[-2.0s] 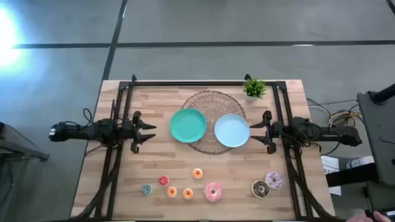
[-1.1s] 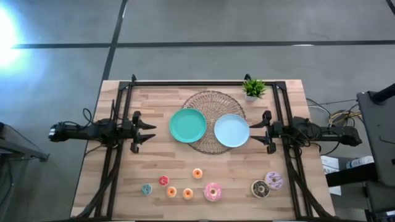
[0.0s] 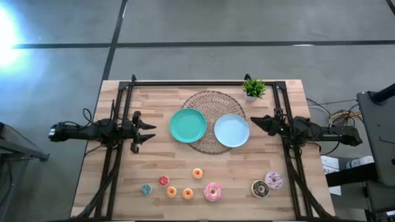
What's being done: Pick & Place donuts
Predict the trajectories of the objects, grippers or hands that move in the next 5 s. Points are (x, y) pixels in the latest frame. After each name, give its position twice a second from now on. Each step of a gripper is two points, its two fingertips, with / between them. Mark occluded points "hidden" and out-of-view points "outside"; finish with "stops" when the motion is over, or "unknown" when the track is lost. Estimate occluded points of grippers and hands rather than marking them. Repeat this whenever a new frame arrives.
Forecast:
chocolate donut: (260, 189) (260, 189) (260, 189) (260, 189) (260, 189) (260, 189) hidden (238, 155) hidden (239, 135) (239, 136)
robot's right gripper: (251, 119)/(250, 118) (247, 132)/(247, 132) (261, 159)/(264, 155) (266, 187)/(265, 179) (262, 190)/(261, 182) (261, 187)/(260, 179) (260, 185)/(260, 182) (242, 152)/(242, 151) (238, 135)/(238, 134) (243, 137)/(246, 130) (269, 167)/(268, 158)

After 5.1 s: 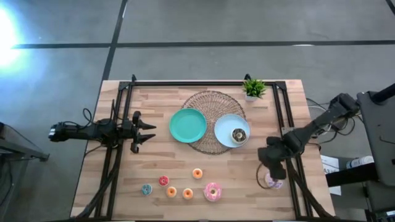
lavender donut: (274, 180) hidden hidden hidden (230, 144) (228, 121) (230, 123) stops
robot's right gripper: (271, 169)/(270, 160) (275, 179)/(273, 170) (273, 184)/(272, 175) (263, 176)/(263, 176) (232, 141)/(232, 141) (229, 123)/(229, 122) (230, 123)/(233, 118) (234, 126)/(237, 120) (235, 125)/(238, 118) (231, 163)/(230, 155) (217, 186)/(215, 178)

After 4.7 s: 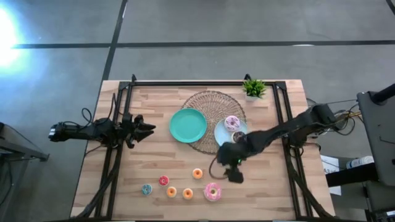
robot's right gripper: (224, 174)/(222, 167) (212, 189)/(210, 180) (212, 191)/(210, 183) (214, 191)/(212, 182) (215, 181)/(215, 179) (230, 133)/(230, 132) (227, 133)/(228, 132) (227, 136)/(229, 130) (224, 136)/(226, 126) (217, 143)/(219, 133) (214, 140)/(217, 131)

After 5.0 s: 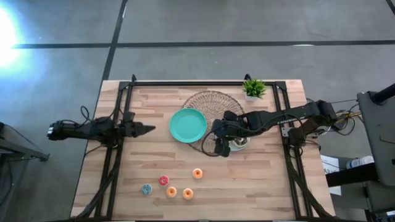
small blue donut: (146, 189) (146, 189) (146, 189) (146, 189) (147, 189) (148, 184) (158, 162) (175, 127) hidden hidden (178, 129)
robot's left gripper: (156, 129)/(156, 129) (154, 147)/(155, 149) (143, 173)/(143, 177) (145, 184)/(145, 188) (147, 184)/(147, 189) (148, 185)/(148, 187) (156, 161)/(156, 161) (176, 123)/(176, 123) (177, 127)/(177, 127) (175, 123)/(177, 127) (164, 150)/(163, 156)
robot's right gripper: (214, 140)/(217, 131) (214, 139)/(217, 130) (216, 139)/(219, 131) (218, 140)/(220, 131) (217, 140)/(220, 131) (218, 140)/(220, 131) (222, 136)/(224, 127) (235, 125)/(237, 116) (236, 121)/(240, 113) (234, 120)/(238, 112) (233, 117)/(237, 109)

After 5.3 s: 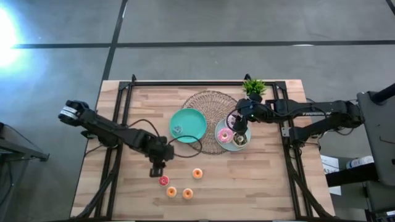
small red donut: (164, 181) (164, 181) hidden hidden hidden (183, 119) stops
robot's left gripper: (166, 161)/(166, 166) (164, 177)/(163, 182) (164, 175)/(165, 180) (165, 174)/(166, 179) (170, 168)/(170, 168) (182, 121)/(182, 122) (182, 116)/(184, 118) (179, 115)/(180, 118) (178, 137)/(178, 141) (174, 146)/(174, 150) (170, 157)/(170, 162)
robot's right gripper: (233, 115)/(237, 108) (233, 115)/(237, 107) (233, 115)/(237, 107) (234, 114)/(238, 106) (234, 115)/(238, 107) (234, 115)/(238, 107) (234, 115)/(238, 107) (234, 115)/(238, 107) (233, 116)/(237, 109) (226, 127)/(231, 121) (228, 142)/(232, 135)

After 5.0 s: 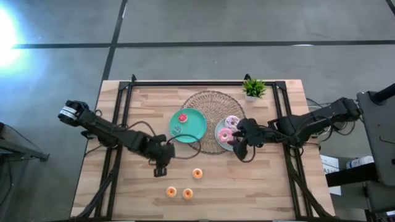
small orange donut: (172, 192) (172, 192) hidden hidden hidden hidden (193, 154) (196, 156) (201, 158) stops
robot's left gripper: (170, 157)/(170, 162) (169, 182)/(169, 186) (172, 193)/(171, 197) (171, 194)/(171, 200) (172, 193)/(172, 198) (174, 178)/(174, 178) (189, 165)/(189, 165) (198, 161)/(198, 161) (201, 158)/(201, 158) stops
robot's right gripper: (228, 142)/(232, 135) (232, 152)/(235, 145) (232, 152)/(235, 145) (232, 152)/(235, 145) (233, 152)/(236, 145) (233, 151)/(237, 143) (224, 154)/(224, 145) (210, 159)/(210, 149) (205, 163)/(204, 153) (204, 163)/(203, 153) (204, 160)/(204, 155)

